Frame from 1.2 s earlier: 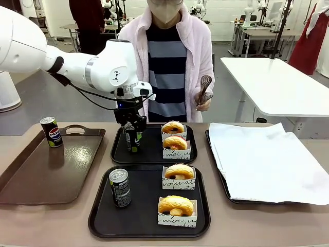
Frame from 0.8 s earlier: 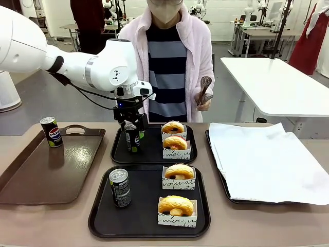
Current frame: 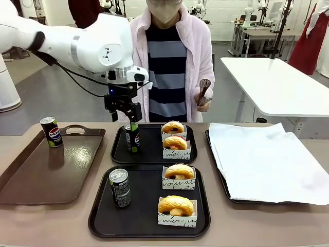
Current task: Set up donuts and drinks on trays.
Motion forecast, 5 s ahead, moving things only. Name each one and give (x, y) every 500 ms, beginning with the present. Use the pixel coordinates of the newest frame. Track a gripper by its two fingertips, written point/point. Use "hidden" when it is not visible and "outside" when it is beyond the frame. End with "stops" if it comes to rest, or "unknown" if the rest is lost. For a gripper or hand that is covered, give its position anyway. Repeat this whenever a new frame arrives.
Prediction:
robot's left gripper: (133, 130)/(117, 122) (125, 132)/(107, 123) (127, 133)/(109, 124) (115, 132)/(95, 126) (58, 144)/(32, 144) (59, 145)/(33, 146) (57, 127)/(35, 139) (25, 121)/(14, 143) outside outside outside

